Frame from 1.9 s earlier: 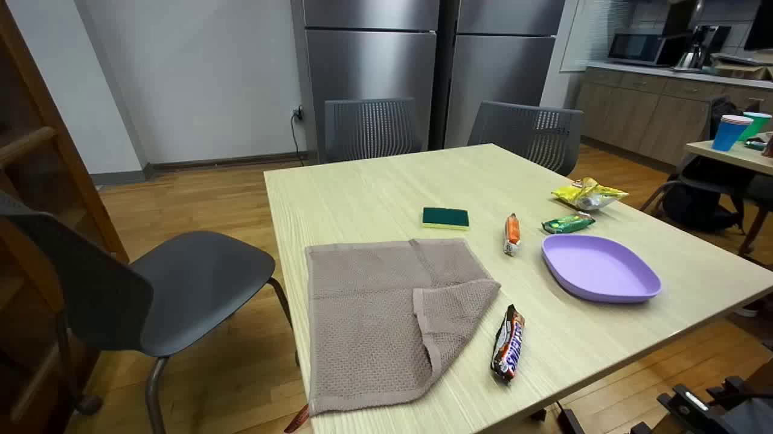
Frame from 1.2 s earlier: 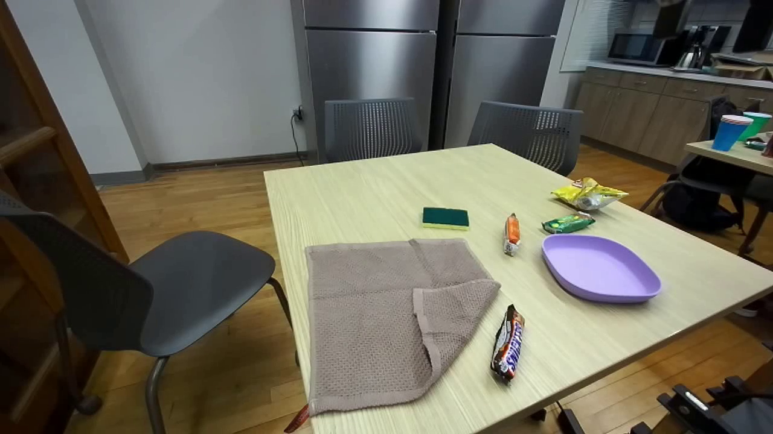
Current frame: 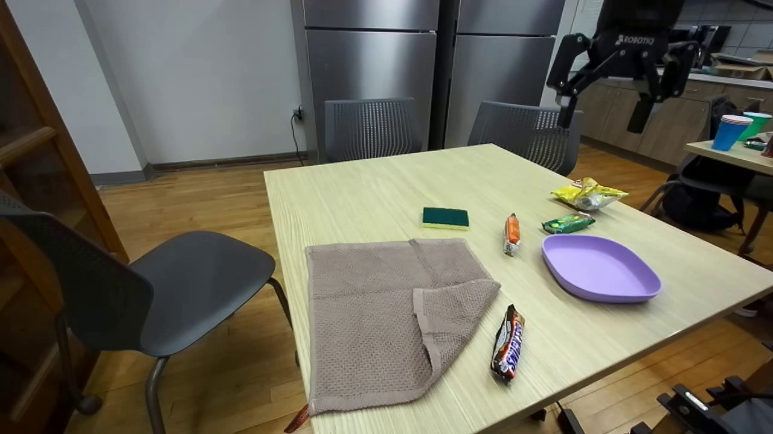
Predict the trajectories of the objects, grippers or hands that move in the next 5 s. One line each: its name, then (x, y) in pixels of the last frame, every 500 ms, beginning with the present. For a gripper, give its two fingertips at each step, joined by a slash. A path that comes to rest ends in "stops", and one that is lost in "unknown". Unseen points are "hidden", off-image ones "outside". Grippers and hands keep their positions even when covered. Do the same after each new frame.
gripper: (630, 130)/(566, 126) (611, 159)/(551, 159) (602, 176)/(544, 178) (600, 175)/(543, 177) (598, 176)/(541, 176) (584, 186)/(529, 184) (566, 193)/(515, 190) (551, 201)/(504, 199) (538, 215)/(495, 213) (528, 228)/(487, 225) (525, 233)/(485, 230)

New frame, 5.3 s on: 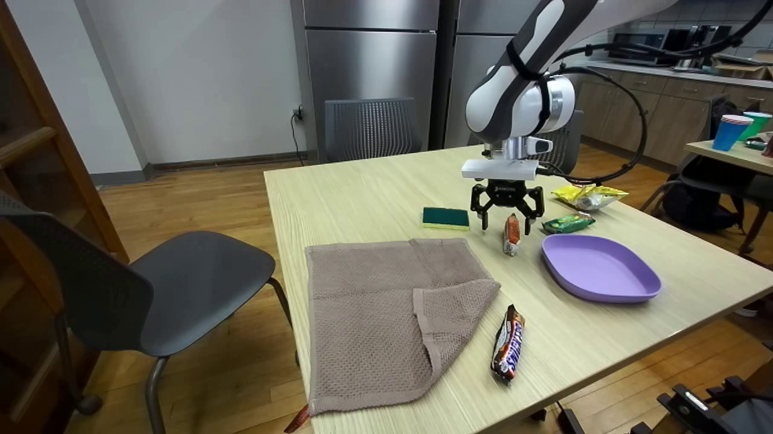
orange snack pack: (512, 234) (508, 233) (504, 231) (518, 230) (534, 230) (550, 230) (562, 237) (571, 245) (567, 256) stops
gripper: (526, 233)/(487, 230) (519, 236)/(499, 234) (514, 235)/(502, 234) (517, 225)/(505, 223) (535, 226)/(522, 224) (559, 235)/(545, 233) (576, 238)/(561, 238) (577, 244)/(562, 245) (573, 256)/(559, 258) stops

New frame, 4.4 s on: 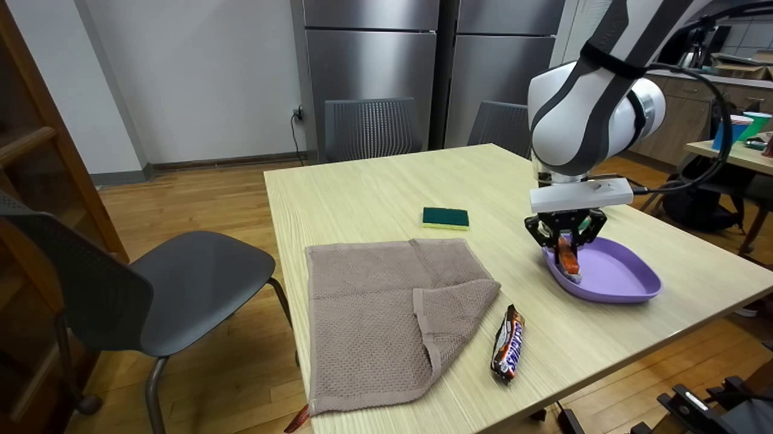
gripper: (573, 260)/(558, 261) (573, 258)/(559, 260) (588, 250)/(553, 256) (596, 243)/(549, 251) (597, 232)/(550, 237) (597, 222)/(550, 222) (595, 215)/(549, 211) (592, 215)/(548, 210) (592, 215)/(547, 210) (591, 218)/(549, 209) (584, 221)/(545, 211)

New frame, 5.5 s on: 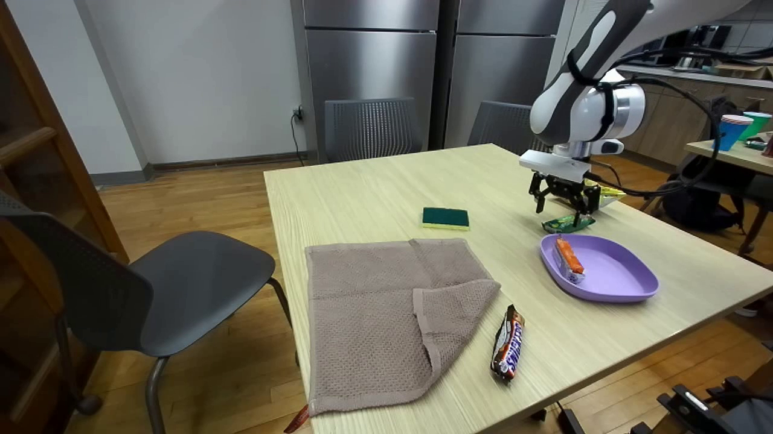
green snack bar: (568, 223) (568, 223) (568, 223) (563, 223) (556, 219) (556, 216) (558, 209) (569, 210) (580, 211) (594, 225) (595, 241)
gripper: (576, 225)/(541, 213) (575, 225)/(541, 212) (576, 226)/(541, 214) (572, 228)/(545, 218) (564, 225)/(551, 220) (564, 224)/(551, 219) (567, 215)/(553, 210) (573, 217)/(558, 212) (587, 219)/(570, 215) (602, 234)/(583, 230) (603, 247)/(583, 244)

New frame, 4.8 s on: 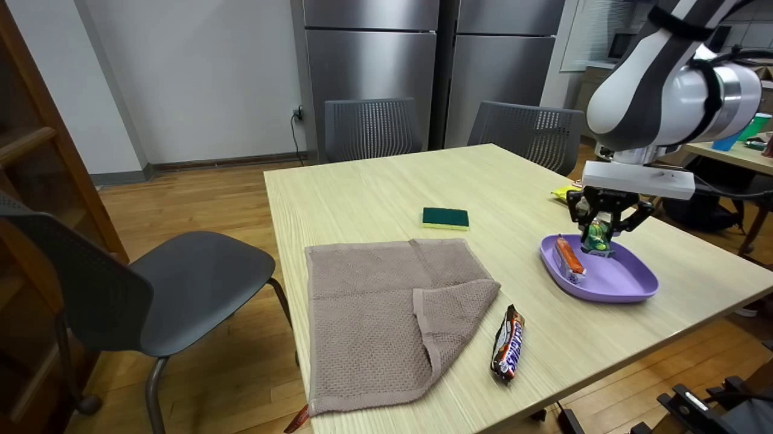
green snack bar: (597, 237) (593, 247) (594, 252) (591, 261) stops
gripper: (604, 244)/(585, 241) (600, 251)/(580, 249) (601, 256)/(581, 255) (614, 254)/(573, 252) (620, 249)/(569, 246) (617, 244)/(567, 241) (606, 236)/(556, 233) (606, 236)/(556, 232) (591, 240)/(543, 237) (578, 244)/(530, 241) (572, 251)/(522, 248)

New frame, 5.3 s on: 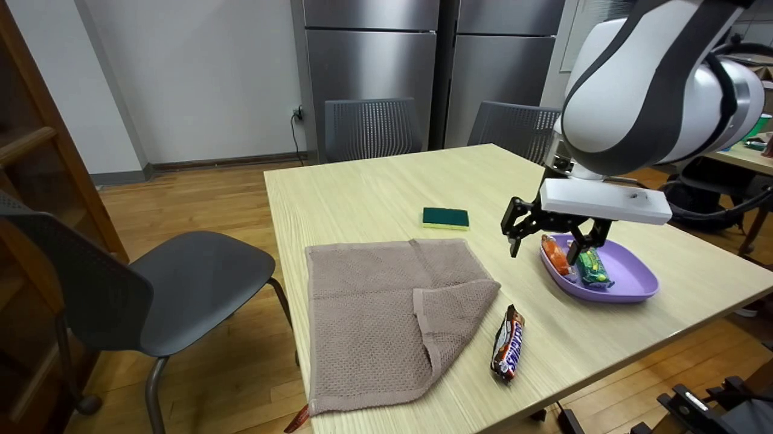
Snickers bar: (508, 344) (508, 344) (508, 344) (508, 344) (508, 344) (508, 344) (508, 344) (508, 344) (514, 340) (531, 321) (553, 296)
gripper: (567, 259)/(515, 255) (556, 283)/(500, 275) (551, 296)/(492, 288) (545, 308)/(485, 297) (548, 328)/(485, 316) (548, 337)/(485, 325) (548, 341)/(486, 328) (539, 343)/(490, 331) (520, 341)/(507, 337) (524, 331)/(516, 329) (544, 300)/(536, 298)

